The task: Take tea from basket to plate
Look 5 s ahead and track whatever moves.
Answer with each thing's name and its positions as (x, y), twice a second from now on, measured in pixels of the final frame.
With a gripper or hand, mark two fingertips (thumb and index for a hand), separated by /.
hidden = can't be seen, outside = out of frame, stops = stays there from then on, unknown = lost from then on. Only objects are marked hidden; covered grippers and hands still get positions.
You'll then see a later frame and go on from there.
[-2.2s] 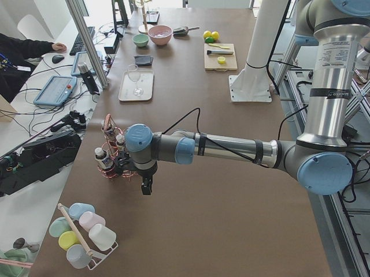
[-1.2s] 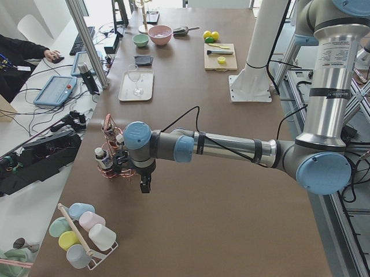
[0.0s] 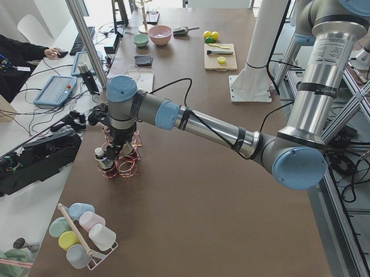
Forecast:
copper wire basket: (119, 152) (119, 152) (119, 152) (119, 152) (119, 152) (119, 152) (119, 152) (119, 152) (132, 139) (147, 123) (160, 109)
tea bottle with white cap: (111, 134) (111, 134) (111, 134) (111, 134) (111, 134) (111, 135) (111, 135) (111, 135) (121, 122) (132, 106) (146, 94)
tea bottle with white cap: (105, 162) (105, 162) (105, 162) (105, 162) (105, 162) (105, 162) (105, 162) (105, 163) (120, 150) (138, 136) (153, 120)
tea bottle with white cap: (127, 148) (127, 148) (127, 148) (127, 148) (127, 148) (127, 148) (126, 148) (126, 148) (139, 134) (154, 118) (167, 103)
robot's left gripper: (116, 159)/(129, 142) (106, 144)/(126, 136) (104, 132)/(125, 129) (100, 125)/(121, 124) (100, 122)/(120, 122) (101, 125)/(121, 125) (100, 125)/(118, 126) (105, 128)/(110, 128) (105, 124)/(111, 123) (132, 91)/(138, 90) (153, 69)/(158, 68)

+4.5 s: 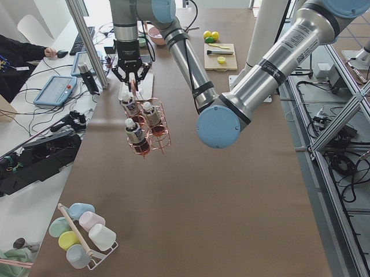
copper wire basket: (147, 123) (160, 110) (172, 97) (182, 88) (191, 80) (197, 77) (199, 79) stops
tea bottle with white cap: (131, 107) (145, 95) (158, 84) (170, 76) (182, 68) (188, 66) (189, 68) stops
tea bottle with white cap: (137, 137) (153, 120) (168, 105) (179, 97) (190, 88) (195, 85) (196, 87) stops
tea bottle with white cap: (153, 119) (166, 104) (178, 89) (189, 82) (199, 75) (205, 73) (206, 75) (206, 76) stops
hand (person's left) on the right: (51, 56)/(55, 54) (51, 56)/(56, 54) (51, 55)/(56, 54) (51, 55)/(56, 53) (51, 55)/(56, 53) (51, 55)/(56, 53) (49, 55)/(53, 53) (39, 56)/(40, 54) (30, 56)/(27, 55) outside outside
robot's left gripper: (131, 92)/(137, 91) (152, 69)/(157, 68) (166, 62)/(170, 61) (179, 54)/(183, 54) (191, 48)/(194, 48) (197, 49)/(200, 48) (197, 51)/(201, 51) (196, 53)/(200, 53) stops
robot's right gripper: (188, 2)/outside (188, 2)/outside (188, 3)/outside (189, 3)/outside (189, 3)/outside (189, 3)/outside (189, 3)/outside (189, 3)/outside (189, 3)/outside (188, 3)/outside (181, 6)/(181, 1)

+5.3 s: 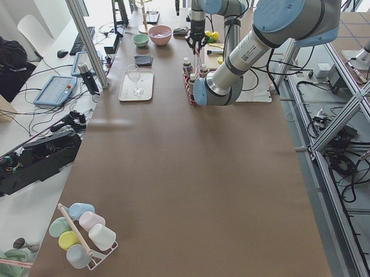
tea bottle with white cap: (188, 70) (188, 70) (188, 70) (188, 70) (188, 70) (188, 70) (188, 70) (187, 68) (183, 60) (178, 52) (162, 51)
robot's right gripper: (178, 13)/(178, 8) (178, 25)/(180, 21) (180, 34)/(184, 30) (178, 47)/(185, 42) (176, 58)/(184, 53) (182, 62)/(188, 58) (185, 62)/(188, 60) (185, 61)/(188, 58) (186, 51)/(189, 49) (177, 36)/(180, 35) (157, 34)/(161, 33)

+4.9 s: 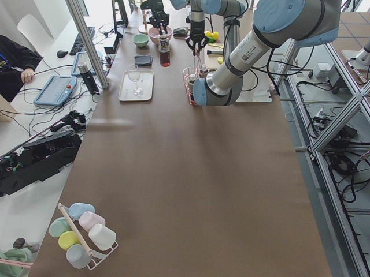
copper wire basket: (198, 82) (195, 81) (192, 80) (188, 81) (179, 88) (169, 98) (158, 109) (139, 127) (127, 139) (120, 148) (113, 156)
tea bottle with white cap: (164, 50) (157, 52) (149, 54) (143, 56) (141, 59) (141, 63) (141, 67) stops
tea bottle with white cap: (195, 89) (190, 89) (186, 88) (182, 90) (172, 97) (160, 107) (147, 118) (126, 138) (113, 151) (105, 159) (97, 168)
tea bottle with white cap: (205, 77) (202, 77) (199, 77) (194, 78) (187, 84) (177, 95) (167, 105) (147, 124) (134, 136) (126, 144) (119, 152)
robot's left gripper: (194, 56)/(198, 56) (194, 56)/(198, 56) (191, 54)/(195, 54) (184, 52)/(188, 51) (176, 53)/(181, 53) (161, 59)/(166, 59) (149, 72)/(154, 72) (126, 92)/(132, 93) (103, 113)/(109, 114) (90, 128)/(96, 129) (88, 131)/(94, 132)
robot's right gripper: (162, 33)/(166, 32) (149, 36)/(153, 35) (145, 40)/(149, 39) (141, 43)/(145, 41) (137, 47)/(140, 45) (138, 52)/(141, 50) (138, 54)/(141, 52) (137, 54)/(142, 51) (141, 49)/(147, 45) (160, 37)/(165, 34) (179, 27)/(183, 24)

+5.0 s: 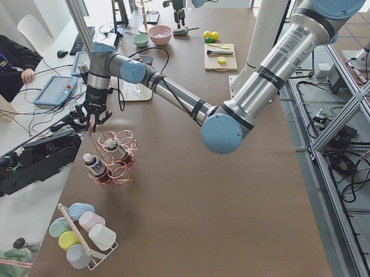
hand (person's left) on the right: (23, 76)/(24, 83) (22, 75)/(23, 82) (15, 70)/(15, 76) (6, 64)/(5, 68) (2, 61)/(0, 64) (1, 61)/(0, 64) (1, 61)/(0, 64) (1, 61)/(0, 64) (2, 61)/(0, 65) (3, 63)/(1, 68) (12, 70)/(12, 75)
robot's left gripper: (88, 131)/(94, 132) (89, 132)/(94, 134) (88, 135)/(93, 136) (90, 135)/(95, 137) (85, 138)/(99, 142) (81, 135)/(102, 140) (82, 132)/(104, 137) (84, 130)/(106, 132) (81, 139)/(108, 135) (99, 188)/(124, 173) (130, 233)/(142, 208)
robot's right gripper: (180, 27)/(183, 24) (188, 22)/(189, 19) (191, 13)/(190, 9) (193, 7)/(192, 2) (191, 7)/(190, 2) (188, 8)/(187, 4) (184, 10)/(183, 6) stops

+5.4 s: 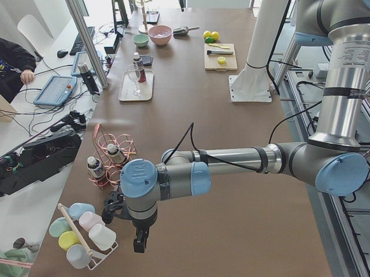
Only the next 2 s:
robot's left gripper: (143, 246)/(149, 218) (143, 228)/(144, 204) (156, 217)/(155, 193) (159, 214)/(158, 192) (161, 216)/(159, 193)

